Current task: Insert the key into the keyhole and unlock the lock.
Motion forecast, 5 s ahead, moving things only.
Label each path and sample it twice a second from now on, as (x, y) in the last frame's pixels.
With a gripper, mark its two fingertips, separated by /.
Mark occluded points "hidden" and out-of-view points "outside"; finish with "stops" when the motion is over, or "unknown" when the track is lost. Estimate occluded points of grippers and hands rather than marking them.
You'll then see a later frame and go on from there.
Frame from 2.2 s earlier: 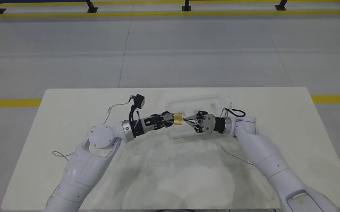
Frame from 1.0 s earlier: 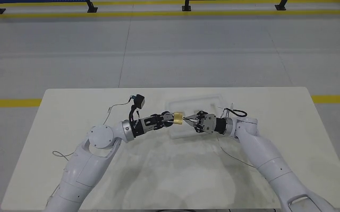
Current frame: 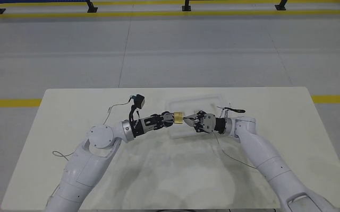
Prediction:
robot's right gripper: (183, 117)/(183, 117) (183, 118)/(183, 118) (182, 118)/(182, 118) (183, 118)/(183, 118) (182, 119)/(182, 119) (183, 119)/(183, 119) (183, 115)/(182, 124) (186, 111)/(184, 124) (201, 103)/(196, 131) (205, 103)/(198, 135) (204, 105)/(200, 129)

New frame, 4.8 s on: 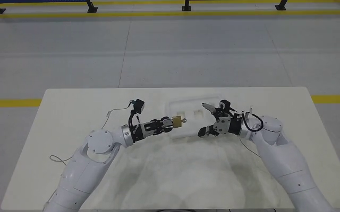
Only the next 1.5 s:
small silver key: (182, 121) (181, 124) (179, 126) (176, 125)
robot's right gripper: (204, 103)/(198, 132) (206, 114)/(205, 127) stops

